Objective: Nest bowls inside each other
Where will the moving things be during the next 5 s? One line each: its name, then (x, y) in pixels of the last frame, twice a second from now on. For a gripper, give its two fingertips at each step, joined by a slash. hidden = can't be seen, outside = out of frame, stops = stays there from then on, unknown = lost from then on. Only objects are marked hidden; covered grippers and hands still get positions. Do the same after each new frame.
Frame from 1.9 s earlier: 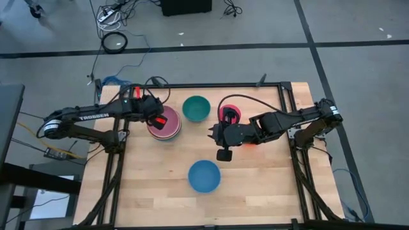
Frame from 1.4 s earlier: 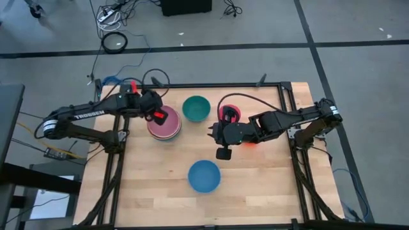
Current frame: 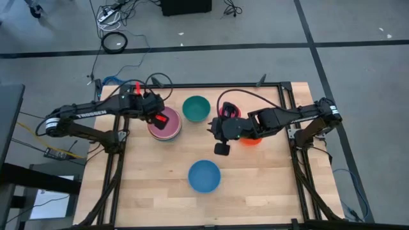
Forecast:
green bowl: (196, 109) (196, 109) (196, 109) (196, 109) (196, 109) (196, 109) (196, 109) (195, 109) (192, 108) (186, 109) (175, 113)
robot's left gripper: (154, 112)/(159, 115) (154, 111)/(159, 115) (152, 114)/(156, 117) (156, 105)/(161, 109) (149, 105)/(153, 110) (149, 106)/(153, 110) (152, 106)/(156, 111) (152, 106)/(156, 111) (151, 105)/(155, 110) (151, 104)/(155, 109) (153, 99)/(157, 103)
robot's right gripper: (208, 130)/(209, 125) (208, 129)/(209, 124) (208, 129)/(209, 124) (211, 124)/(212, 120) (194, 124)/(195, 120) (193, 121)/(195, 118) (191, 122)/(194, 116) (194, 125)/(196, 119) (197, 122)/(197, 122) (173, 129)/(173, 129) (171, 131)/(171, 131)

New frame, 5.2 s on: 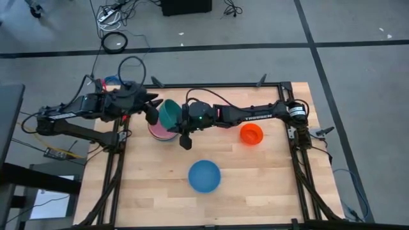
green bowl: (171, 115) (169, 117) (166, 120) stops
robot's left gripper: (158, 95)/(162, 99) (157, 93)/(161, 98) (157, 93)/(161, 98) (156, 97)/(160, 101) (158, 104)/(162, 109) (145, 125)/(149, 130) (148, 129)/(152, 134) (151, 127)/(155, 131) (151, 128)/(156, 132) (155, 127)/(159, 132) (155, 126)/(158, 130)
robot's right gripper: (168, 130)/(168, 130) (165, 128)/(165, 128) (165, 132)/(165, 129) (168, 137)/(169, 132) (172, 133)/(173, 129) (176, 136)/(177, 131) (176, 135)/(177, 130) (176, 136)/(177, 131) (176, 136)/(177, 131) (184, 140)/(185, 135) (210, 160)/(210, 154)

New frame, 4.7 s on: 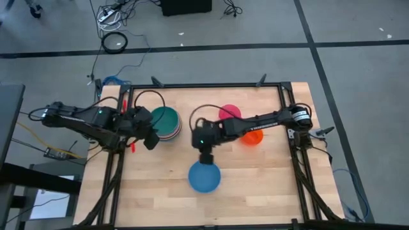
blue bowl: (204, 176) (204, 176) (205, 176) (206, 175) (202, 168) (188, 148) (177, 129) (169, 112) (166, 114) (165, 117) (165, 120)
robot's left gripper: (154, 126)/(158, 130) (155, 126)/(158, 130) (155, 126)/(158, 131) (155, 125)/(158, 130) (155, 124)/(158, 129) (154, 123)/(158, 128) (153, 111)/(158, 115) (154, 98)/(158, 103) (154, 92)/(159, 97) stops
robot's right gripper: (198, 148)/(198, 143) (210, 160)/(211, 152) (211, 165)/(212, 156) (210, 166)/(212, 158) (210, 162)/(210, 162) (190, 146)/(190, 146) (177, 109)/(177, 109) (173, 96)/(173, 96) (169, 100)/(169, 100) (167, 102)/(167, 102) (167, 111)/(169, 108)

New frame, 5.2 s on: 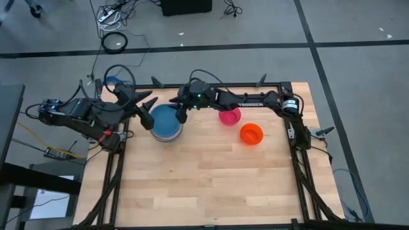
small hot pink bowl: (229, 115) (229, 115) (229, 115) (229, 115) (229, 116) (229, 116) (229, 117) (229, 117) (229, 116) (222, 112) (199, 103)
robot's left gripper: (152, 92)/(157, 97) (151, 93)/(156, 99) (149, 100)/(154, 105) stops
robot's right gripper: (168, 106)/(169, 102) (174, 103)/(176, 99) (218, 113)/(219, 109) (227, 120)/(230, 114) (225, 123)/(228, 117) (225, 124)/(228, 118) (215, 120)/(219, 113) (222, 127)/(225, 121) (223, 130)/(226, 124) (224, 123)/(224, 123) (197, 115)/(197, 115)

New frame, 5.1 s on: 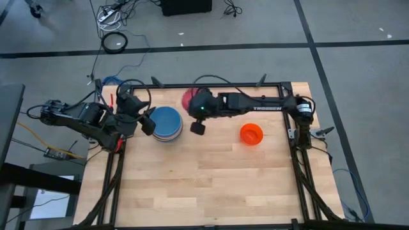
small hot pink bowl: (193, 100) (178, 102) (173, 102) (172, 108) (169, 115) (168, 119) (167, 120) stops
robot's left gripper: (150, 102)/(155, 107) (148, 99)/(154, 103) (152, 97)/(157, 102) (154, 96)/(159, 101) (155, 97)/(160, 102) (155, 97)/(160, 102) (156, 103)/(160, 108) (158, 113)/(163, 119) stops
robot's right gripper: (191, 113)/(191, 113) (177, 115)/(177, 115) (172, 116)/(172, 116) (169, 118)/(169, 118) (168, 128)/(168, 128) (168, 131)/(169, 127) (196, 133)/(196, 128) (239, 135)/(240, 130) (246, 147)/(247, 143) (246, 145)/(248, 141) (246, 144)/(246, 144)

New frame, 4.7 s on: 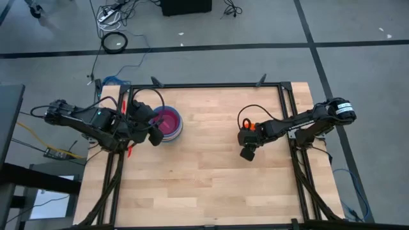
small orange bowl: (251, 134) (243, 130) (209, 117) (182, 112) (169, 118) (166, 120) stops
robot's left gripper: (160, 114)/(164, 119) (160, 114)/(164, 119) (159, 113)/(164, 118) (160, 112)/(164, 118) (160, 112)/(164, 117) (160, 112)/(164, 117) (160, 112)/(164, 117) (161, 110)/(165, 115) (163, 111)/(167, 117) (166, 112)/(166, 121) (137, 100)/(137, 109)
robot's right gripper: (246, 146)/(247, 143) (240, 140)/(240, 140) (204, 118)/(204, 118) (175, 122)/(175, 122) (168, 129)/(168, 129) (169, 132)/(169, 130) (176, 124)/(177, 120) (189, 125)/(189, 120) (203, 133)/(202, 127) (217, 135)/(215, 129) (259, 111)/(257, 104)

